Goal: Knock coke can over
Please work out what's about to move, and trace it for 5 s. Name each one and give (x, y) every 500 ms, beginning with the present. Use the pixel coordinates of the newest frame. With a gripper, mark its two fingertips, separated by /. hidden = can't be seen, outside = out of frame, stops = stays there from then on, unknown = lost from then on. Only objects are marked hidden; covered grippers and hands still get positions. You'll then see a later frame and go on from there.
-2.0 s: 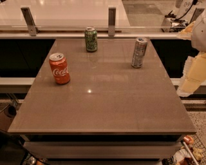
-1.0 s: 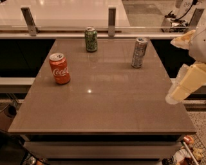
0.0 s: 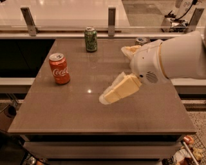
robot gripper: (101, 100)/(122, 49) (89, 94)/(114, 46) (77, 87)/(107, 43) (70, 87)/(103, 50) (64, 88)/(99, 57) (59, 86)/(92, 58) (55, 84)/(86, 57) (52, 81)/(81, 55) (51, 78)/(75, 56) (54, 72)/(68, 60) (55, 70)/(65, 61)

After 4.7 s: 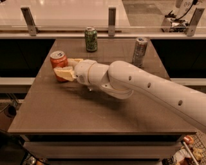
red Coca-Cola can: (61, 66) (59, 66) (59, 66) (59, 63) (57, 59) (64, 56) (70, 60) (75, 67) (75, 75) (75, 78) (75, 80)
robot gripper: (55, 70)/(66, 61) (54, 70)/(65, 61) (54, 70)/(65, 61) (55, 67)/(65, 58) (51, 63)/(61, 54) (58, 60)/(66, 53) (65, 64)/(72, 56) (70, 72)/(76, 63) (70, 79)/(77, 70) (70, 81)/(76, 72) (70, 84)/(76, 75)

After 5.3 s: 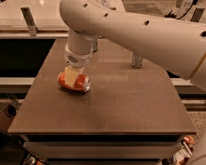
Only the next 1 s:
robot gripper: (69, 85)/(75, 76) (68, 87)/(77, 73) (62, 93)/(80, 66)

